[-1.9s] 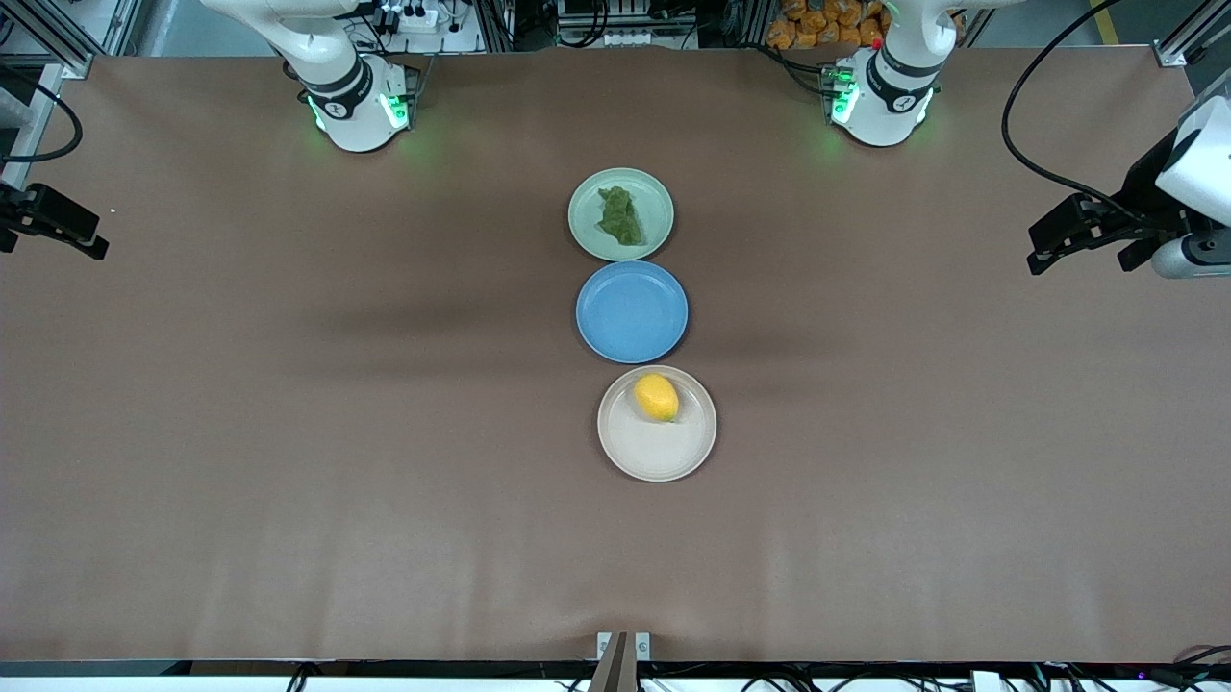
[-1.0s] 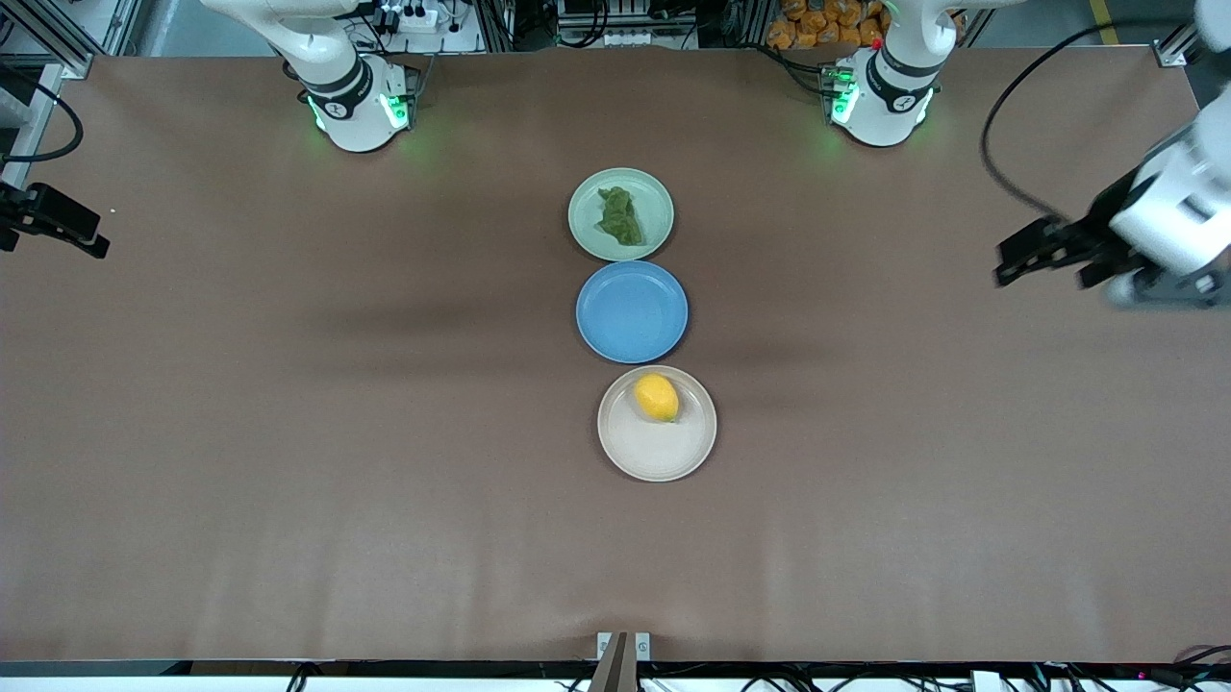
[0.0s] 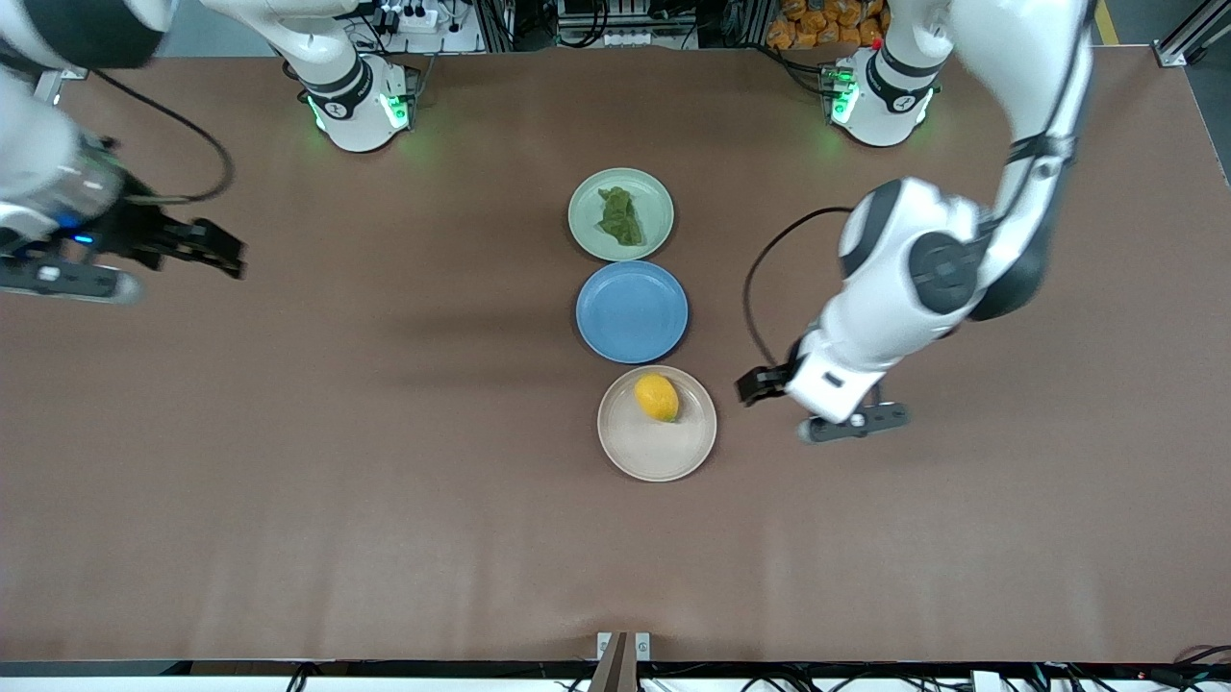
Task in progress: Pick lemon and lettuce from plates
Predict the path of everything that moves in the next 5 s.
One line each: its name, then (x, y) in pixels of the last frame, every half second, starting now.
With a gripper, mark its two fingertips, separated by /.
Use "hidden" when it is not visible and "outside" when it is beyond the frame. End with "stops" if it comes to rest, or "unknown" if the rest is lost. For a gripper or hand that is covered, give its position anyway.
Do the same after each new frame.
yellow lemon: (656, 398) (656, 398) (656, 398) (656, 398) (656, 398) (666, 404) (688, 422) (753, 434) (862, 441) (907, 438) (891, 432)
robot's left gripper: (744, 401)/(801, 390) (678, 408)/(729, 394) (647, 416)/(694, 400) (639, 407)/(685, 392) (636, 403)/(682, 387) (645, 404)/(676, 394) (652, 422)/(685, 411) (718, 440)/(754, 425) (833, 455)/(873, 444) (889, 439)/(926, 429) (868, 439)/(901, 430)
robot's right gripper: (164, 264)/(238, 272) (326, 287)/(389, 300) (442, 288)/(498, 300) (527, 258)/(579, 267) (572, 237)/(621, 244) (595, 222)/(642, 229) (599, 223)/(645, 229) (603, 216)/(648, 222) (608, 222)/(642, 226) (624, 231)/(626, 232) (628, 238)/(630, 238)

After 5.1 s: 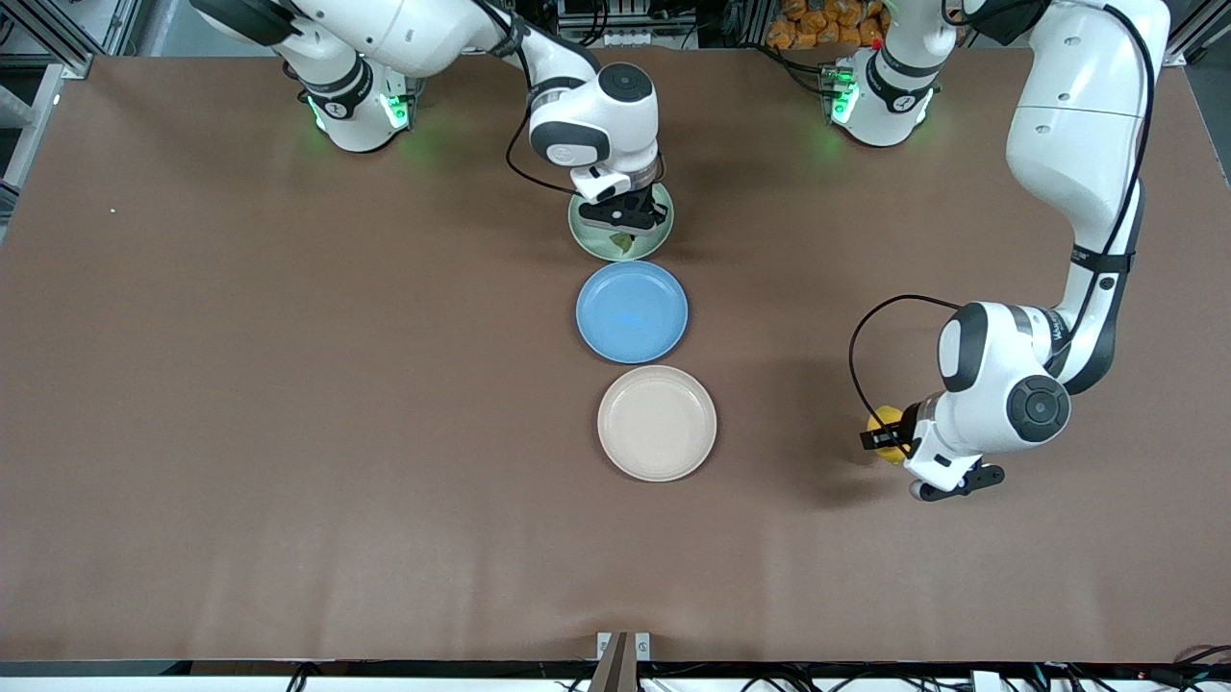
green lettuce leaf: (623, 219) (605, 209) (514, 241) (405, 282) (302, 318) (254, 331) (269, 354) (287, 370) (301, 375) (322, 378) (346, 392)
robot's left gripper: (867, 440)/(901, 431) (861, 440)/(894, 431) (860, 440)/(892, 431) (860, 440)/(894, 430) (885, 458)/(937, 445) (980, 422)/(1049, 406) (1012, 396)/(1090, 383) (1053, 374)/(1137, 362) (1041, 365)/(1125, 355) (1058, 351)/(1145, 339) (1099, 335)/(1187, 320)
robot's right gripper: (630, 238)/(631, 238) (603, 224)/(604, 224) (534, 239)/(536, 239) (421, 283)/(422, 283) (311, 316)/(313, 316) (258, 330)/(260, 330) (274, 360)/(275, 360) (294, 376)/(295, 376) (303, 379)/(307, 379) (281, 375)/(318, 376) (239, 357)/(294, 359)

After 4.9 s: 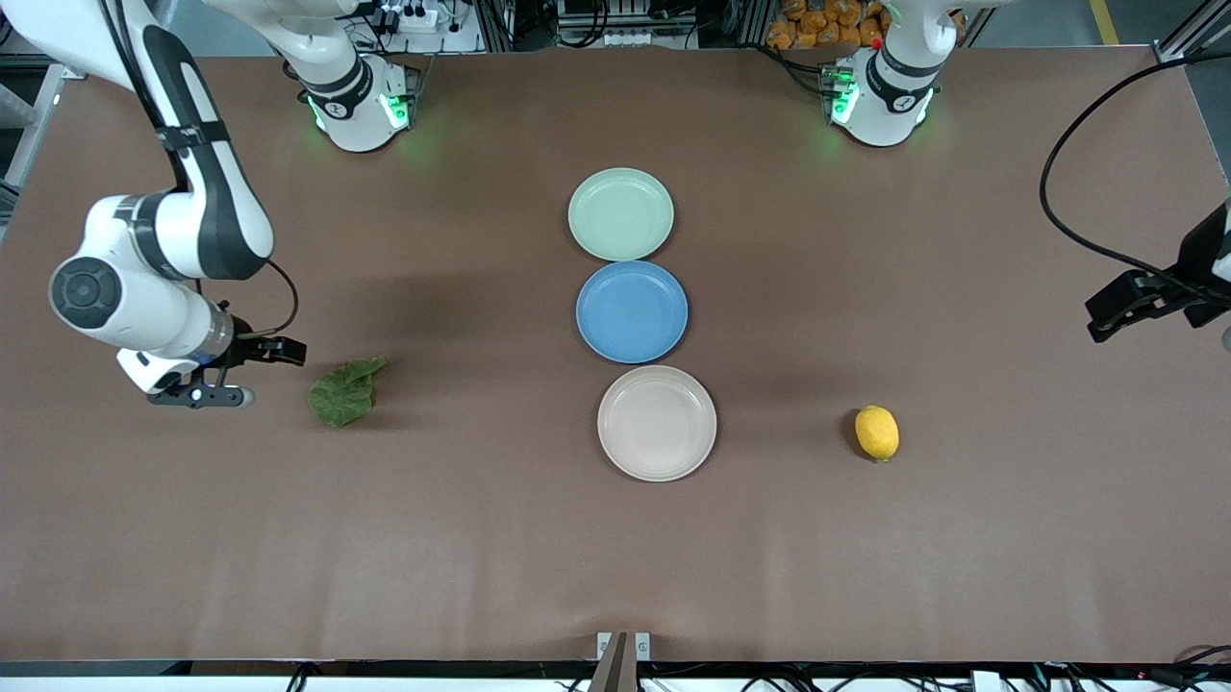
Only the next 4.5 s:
robot's left gripper: (1095, 336)/(1183, 321) (1123, 331)/(1214, 319) (1131, 330)/(1224, 320) (1112, 329)/(1204, 322) (1087, 312)/(1171, 309) (1080, 293)/(1163, 291) (1072, 285)/(1154, 284) (1056, 279)/(1138, 279) (1051, 271)/(1132, 271) (1052, 255)/(1133, 255)
robot's right gripper: (242, 358)/(297, 360) (206, 349)/(266, 352) (155, 323)/(224, 326) (72, 286)/(153, 291) (11, 239)/(99, 249) outside/(79, 244) outside/(81, 250) (16, 258)/(101, 268) stops

